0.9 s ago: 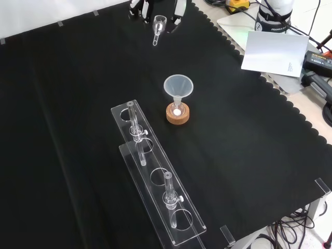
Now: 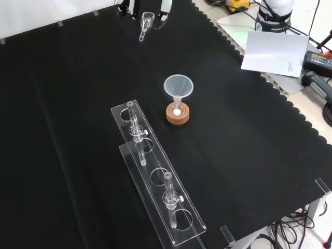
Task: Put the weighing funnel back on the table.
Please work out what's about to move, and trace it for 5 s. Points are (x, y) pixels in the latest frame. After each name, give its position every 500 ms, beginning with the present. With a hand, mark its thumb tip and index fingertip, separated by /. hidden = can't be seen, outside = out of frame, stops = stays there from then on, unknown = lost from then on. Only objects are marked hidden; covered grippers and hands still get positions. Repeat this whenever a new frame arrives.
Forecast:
glass weighing funnel: (146, 24) (138, 27) (131, 40) (129, 57) (127, 73) (127, 86) (127, 93) (127, 96) (127, 101) (126, 103) (127, 105)
five-fingered robot hand: (156, 28)/(137, 23) (148, 32)/(129, 28) (142, 45)/(121, 42) (140, 61)/(119, 59) (138, 76)/(117, 75) (138, 88)/(118, 87) (137, 95)/(118, 94) (137, 98)/(118, 97) (138, 103)/(118, 102) (137, 105)/(118, 104) (138, 106)/(118, 106)

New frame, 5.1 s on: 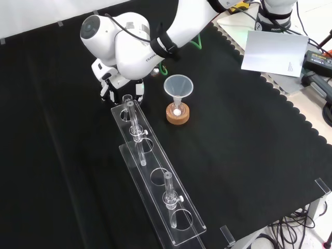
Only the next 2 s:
five-fingered robot hand: (138, 107)/(118, 106) (139, 108)/(116, 109) (140, 109)/(109, 113) (142, 105)/(107, 107) (140, 89)/(103, 88)

